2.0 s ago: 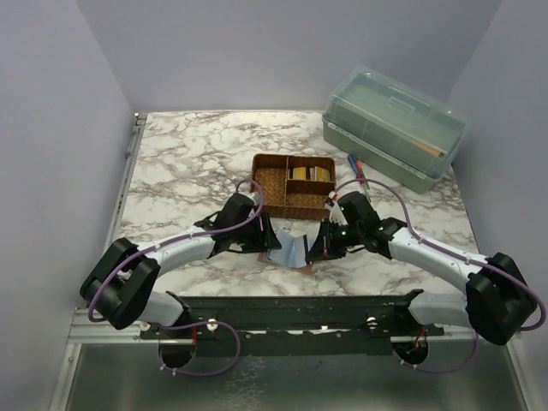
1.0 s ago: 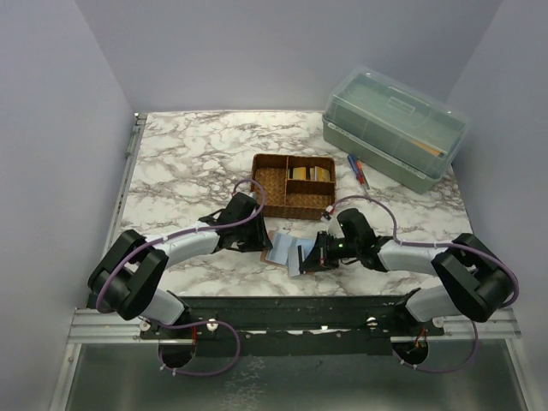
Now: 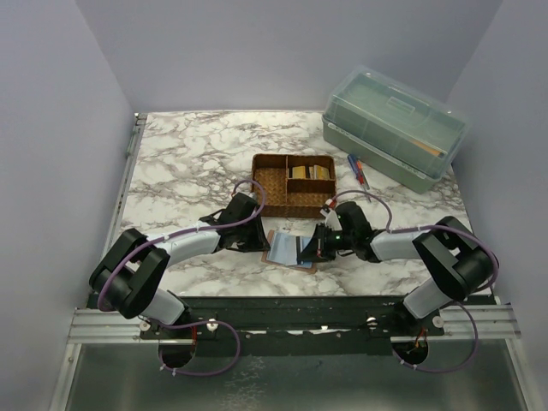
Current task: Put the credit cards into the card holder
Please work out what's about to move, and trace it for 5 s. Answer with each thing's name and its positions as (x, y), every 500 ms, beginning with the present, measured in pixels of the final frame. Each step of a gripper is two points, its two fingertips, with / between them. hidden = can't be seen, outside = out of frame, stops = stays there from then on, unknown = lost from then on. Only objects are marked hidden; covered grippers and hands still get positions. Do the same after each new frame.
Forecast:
brown card holder with blue sleeves: (290, 252) (291, 251) (292, 246) (294, 244) (294, 247) (296, 249) (294, 252) (296, 251) (299, 250) (307, 250) (319, 248)
robot's left gripper: (265, 249)/(269, 248) (265, 249)/(269, 248) (267, 251)/(270, 250) (268, 251)/(271, 251) (264, 251)/(268, 250) (268, 245)/(272, 244) (266, 244)/(271, 243) (264, 252)/(279, 244) (275, 248)/(287, 238) (298, 245)/(310, 236) (311, 243)/(323, 235)
robot's right gripper: (298, 257)/(298, 257) (298, 255)/(298, 255) (297, 251)/(297, 251) (291, 251)/(292, 251) (291, 248)/(301, 249) (283, 248)/(292, 247) (286, 246)/(299, 247) (304, 255)/(310, 256) (298, 252)/(303, 253) (299, 251)/(304, 253) (326, 247)/(339, 252)

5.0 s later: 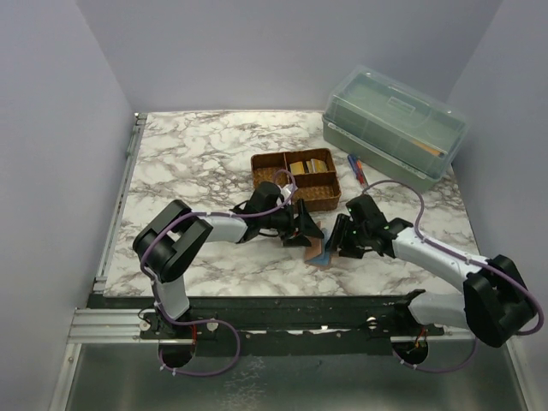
robot's left gripper: (311, 243)/(323, 235) (319, 242)/(329, 236) (324, 245)/(325, 244) (318, 247)/(318, 247) stops
robot's right gripper: (326, 247)/(339, 252) (338, 249)/(349, 254) (345, 246)/(355, 251) (344, 248)/(344, 248) (337, 246)/(340, 247) (338, 248)/(338, 248) (331, 246)/(331, 246) (329, 246)/(331, 247) (329, 245)/(330, 245) (327, 245)/(327, 245) (324, 245)/(324, 245)

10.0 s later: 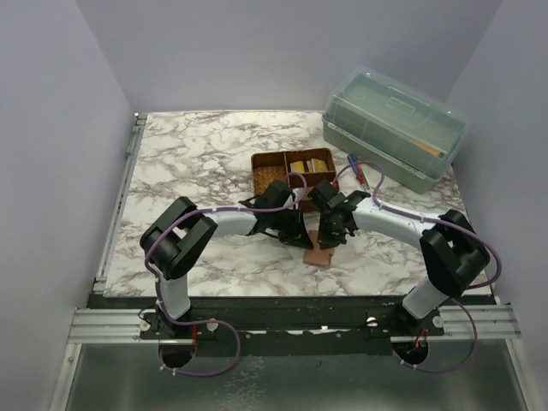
brown card holder with blue sleeves: (320, 248) (320, 248) (320, 248) (304, 245) (296, 244) stops
robot's left gripper: (312, 246)/(312, 246) (291, 244)/(291, 244) (282, 249)/(282, 249) (286, 251)/(286, 251) (286, 252)/(288, 251) (286, 246)/(288, 246) (287, 246)/(288, 246) (287, 246)/(288, 246) (287, 246)/(288, 246) (287, 246)/(289, 245) (291, 240)/(295, 239)
robot's right gripper: (323, 248)/(323, 248) (323, 250)/(323, 250) (319, 250)/(323, 250) (296, 241)/(304, 243) (293, 240)/(300, 242) (297, 242)/(300, 242) (298, 244)/(300, 244) (298, 245)/(299, 245) (294, 242)/(299, 245) (294, 238)/(305, 240) (302, 232)/(311, 233)

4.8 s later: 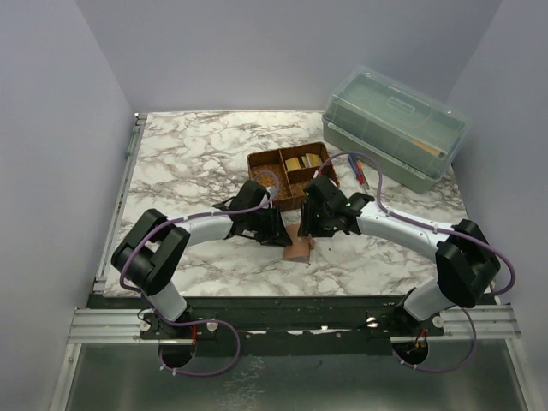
robot's right gripper: (300, 234)/(311, 234) (309, 237)/(314, 237) (311, 238)/(313, 238) (312, 239)/(312, 239) (309, 240)/(309, 240) stops

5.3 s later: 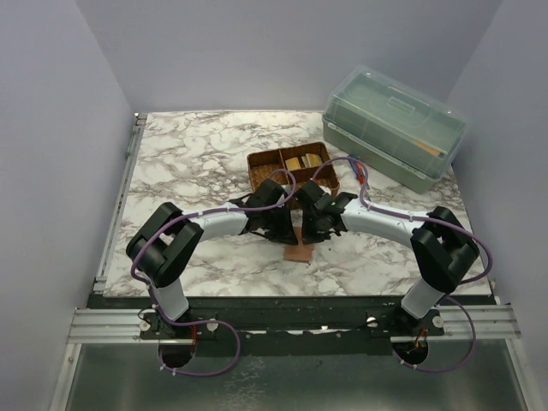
brown card holder with blue sleeves: (298, 244) (298, 244) (298, 244) (298, 244) (298, 244) (298, 244) (298, 244) (298, 245) (298, 246) hidden (288, 262)
brown wicker divided tray: (293, 176) (293, 176) (293, 176) (293, 176) (293, 176) (286, 182) (281, 185) stops
robot's left gripper: (295, 243)/(297, 243) (295, 243)/(297, 243) (295, 243)/(297, 243) (296, 243)/(298, 243) (294, 241)/(295, 241) (291, 238)/(292, 237) (282, 237)/(283, 236) (279, 230)/(281, 228) (274, 226)/(280, 223) (271, 207)/(286, 203) (255, 196)/(275, 194)
robot's right gripper: (306, 241)/(306, 241) (305, 241)/(305, 241) (304, 241)/(304, 241) (305, 240)/(305, 240) (303, 238)/(303, 238) (304, 239)/(304, 239) (303, 240)/(303, 240) (302, 241)/(302, 241) (301, 246)/(304, 246) (285, 257)/(310, 253) (270, 259)/(299, 253)

